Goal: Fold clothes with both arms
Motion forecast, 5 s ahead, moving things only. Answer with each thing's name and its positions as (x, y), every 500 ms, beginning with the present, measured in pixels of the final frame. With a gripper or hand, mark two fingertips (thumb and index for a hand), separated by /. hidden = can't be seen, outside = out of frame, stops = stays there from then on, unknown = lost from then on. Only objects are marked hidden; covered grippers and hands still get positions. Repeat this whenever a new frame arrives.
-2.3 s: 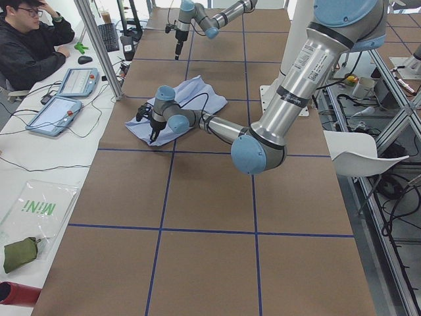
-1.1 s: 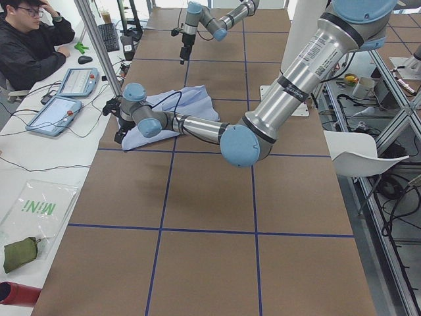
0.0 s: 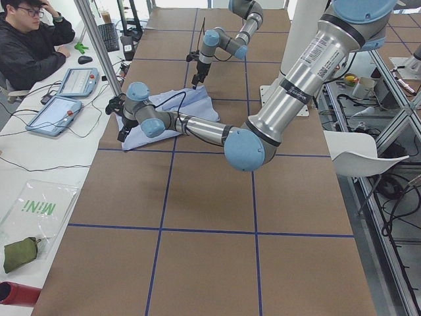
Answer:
light blue shirt: (166, 116) (166, 116) (167, 117) (167, 117) (171, 115) (182, 111) (192, 107) stops
robot's left gripper: (122, 141)/(132, 128) (124, 141)/(133, 128) (125, 141)/(134, 128) (125, 141)/(134, 128) (127, 140)/(135, 127) (127, 139)/(135, 126) (131, 133)/(139, 119) (144, 129)/(151, 115) stops
robot's right gripper: (194, 88)/(201, 82) (193, 91)/(200, 85) (196, 95)/(202, 90) (199, 96)/(202, 93) (204, 88)/(205, 87) (218, 81)/(218, 81) (226, 85)/(226, 84) (219, 82)/(222, 78) (204, 80)/(205, 71) (208, 86)/(204, 75) (208, 94)/(203, 81)

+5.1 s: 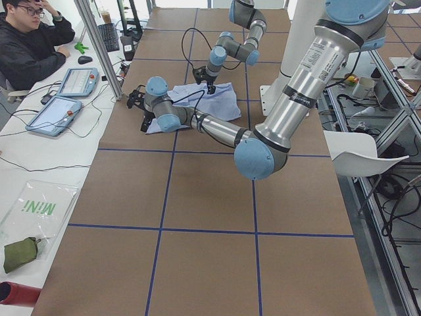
robot's left gripper: (145, 131)/(152, 116) (145, 131)/(152, 117) (145, 131)/(153, 117) (145, 130)/(153, 116) (145, 130)/(153, 115) (146, 129)/(154, 115) (161, 123)/(166, 107) (200, 111)/(201, 95) (226, 113)/(223, 99) (235, 116)/(231, 104) (235, 118)/(231, 108)
robot's right gripper: (209, 94)/(203, 82) (211, 96)/(206, 83) (211, 95)/(205, 82) (205, 89)/(199, 76) (201, 70)/(195, 57) (201, 66)/(196, 54) (200, 69)/(199, 61) (204, 66)/(204, 59) stops

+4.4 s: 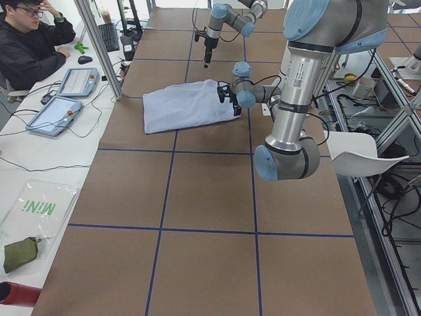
hand on the left: (39, 8)/(35, 3) (39, 9)/(35, 4) (39, 10)/(35, 5) (39, 10)/(35, 4) (39, 9)/(34, 4) (40, 8)/(35, 3) (40, 6)/(36, 2) (41, 5)/(37, 1) (44, 3)/(41, 0) stops
robot's left gripper: (234, 115)/(231, 102) (235, 118)/(231, 108) (237, 117)/(233, 107) (236, 117)/(232, 107) (235, 119)/(232, 109) stops
robot's right gripper: (205, 68)/(205, 60) (206, 68)/(206, 61) (206, 68)/(206, 61) (206, 68)/(206, 61) (206, 68)/(206, 61) (206, 69)/(206, 61) (210, 68)/(213, 62) (225, 79)/(231, 74) (228, 86)/(236, 81) (224, 89)/(232, 84) (223, 91)/(231, 87)

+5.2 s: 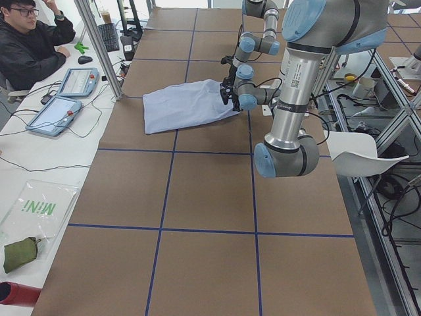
light blue shirt: (190, 105) (190, 105) (191, 104) (200, 101) (210, 99) (210, 100) (206, 100) (202, 101) (198, 101) stops
hand on the left: (45, 3)/(42, 0) (41, 6)/(40, 1) (37, 8)/(37, 1) (36, 8)/(35, 2) (37, 7)/(34, 2) (38, 8)/(34, 3) (38, 8)/(35, 2) stops
robot's left gripper: (234, 110)/(234, 110) (234, 110)/(234, 110) (235, 106)/(235, 106) (241, 88)/(241, 88) (247, 75)/(247, 75) (225, 83)/(225, 83) (202, 89)/(202, 88) (187, 100)/(187, 100) (179, 109)/(179, 109) (174, 112)/(174, 108) (163, 117)/(167, 105)
robot's right gripper: (224, 91)/(230, 88) (225, 91)/(227, 91) (224, 88)/(225, 88) (234, 75)/(234, 75) (245, 58)/(245, 57) (228, 66)/(228, 66) (205, 70)/(206, 70) (188, 85)/(188, 85) (185, 87)/(185, 87) (182, 87)/(184, 84) (171, 72)/(177, 66)

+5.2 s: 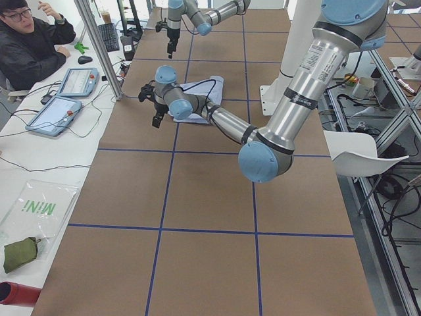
hand on the left: (40, 9)/(38, 2) (40, 14)/(37, 8) (41, 19)/(35, 13) (41, 21)/(35, 16) (40, 22)/(35, 17) (40, 23)/(35, 17) (40, 23)/(36, 17) (41, 24)/(37, 17) (43, 22)/(39, 16) (47, 18)/(43, 13) (51, 14)/(47, 10)
robot's left gripper: (158, 125)/(165, 112) (150, 160)/(163, 147) (155, 198)/(170, 181) (185, 216)/(194, 194) (189, 213)/(195, 190) (186, 211)/(192, 187) stops
robot's right gripper: (170, 61)/(174, 54) (175, 31)/(175, 25) (187, 14)/(185, 8) (197, 12)/(195, 7) (200, 12)/(199, 6) (206, 9)/(205, 3) stops

